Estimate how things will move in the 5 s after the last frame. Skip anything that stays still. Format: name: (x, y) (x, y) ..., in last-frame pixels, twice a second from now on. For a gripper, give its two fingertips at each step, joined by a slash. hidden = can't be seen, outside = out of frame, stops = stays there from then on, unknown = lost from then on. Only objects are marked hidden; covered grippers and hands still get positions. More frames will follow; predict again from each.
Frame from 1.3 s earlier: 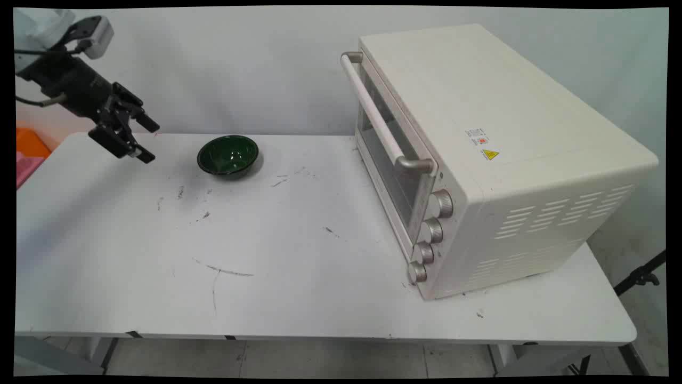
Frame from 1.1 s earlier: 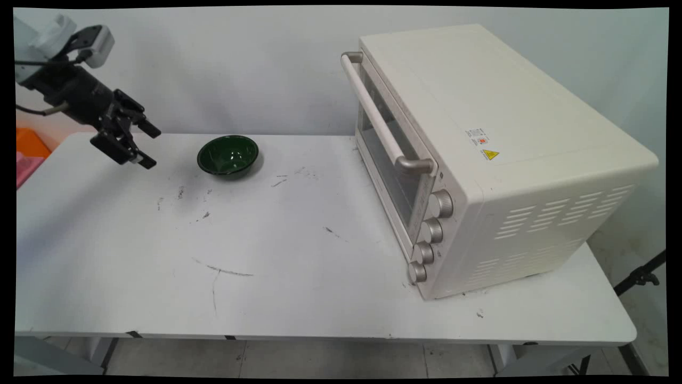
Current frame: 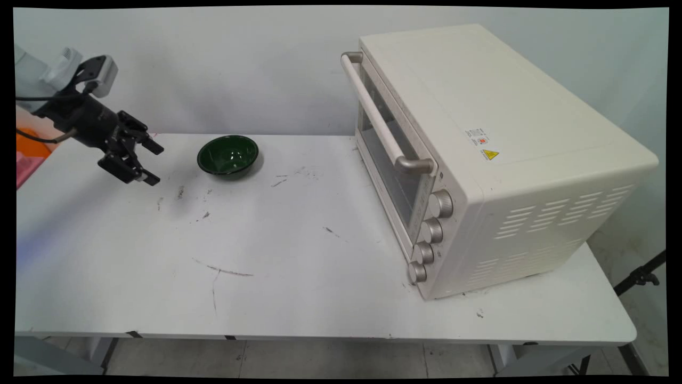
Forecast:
black robot gripper: (157, 181)/(162, 150) (159, 182)/(163, 151) (163, 181)/(167, 150) (192, 161)/(194, 131) (221, 141)/(220, 112) (252, 121)/(249, 93) (288, 102)/(282, 74) (320, 91)/(312, 64) (347, 88)/(338, 63) (374, 87)/(363, 63) (382, 96)/(371, 78)

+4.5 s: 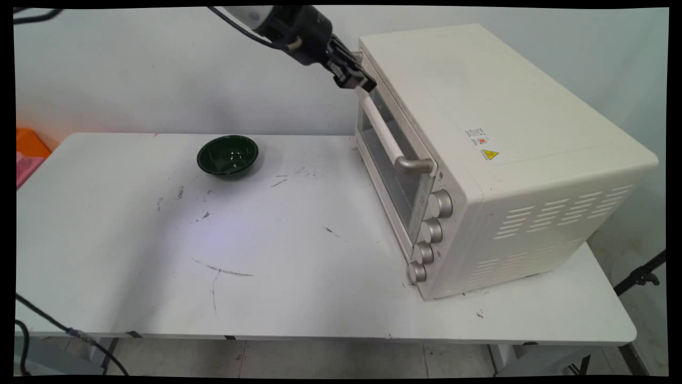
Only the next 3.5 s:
glass oven door with handle: (388, 148) (388, 148) (385, 149) (382, 150) (371, 154) (361, 159) (351, 165) (341, 172)
black robot gripper: (373, 86)/(362, 62) (381, 95)/(370, 77) (376, 99)/(365, 81) (369, 103)/(360, 85) (352, 112)/(342, 95) (335, 125)/(326, 110) (318, 137)/(312, 125) (301, 148)/(296, 139)

